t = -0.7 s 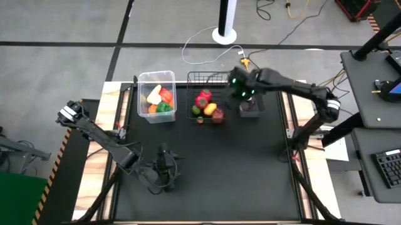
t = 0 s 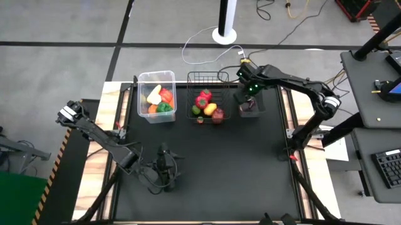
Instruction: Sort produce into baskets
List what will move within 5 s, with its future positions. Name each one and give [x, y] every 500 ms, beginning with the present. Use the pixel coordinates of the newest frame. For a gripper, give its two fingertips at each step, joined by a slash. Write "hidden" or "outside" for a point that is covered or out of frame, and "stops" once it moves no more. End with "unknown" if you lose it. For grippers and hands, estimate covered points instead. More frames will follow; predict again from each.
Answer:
left gripper: [185, 158]/[181, 174] [185, 158]/[181, 174] [185, 153]/[185, 169] [185, 142]/[189, 157] [175, 125]/[179, 139] [156, 115]/[159, 128] [147, 110]/[151, 122] [149, 112]/[152, 124] [153, 116]/[155, 128] [157, 122]/[158, 134] [160, 127]/[160, 139]
right gripper: [247, 97]/[244, 101] [251, 96]/[242, 103] [234, 104]/[229, 114] [223, 114]/[221, 126] [230, 119]/[230, 131] [243, 117]/[242, 130] [252, 115]/[252, 128] [256, 116]/[256, 129] [258, 118]/[258, 130] [259, 120]/[259, 132] [257, 122]/[258, 133]

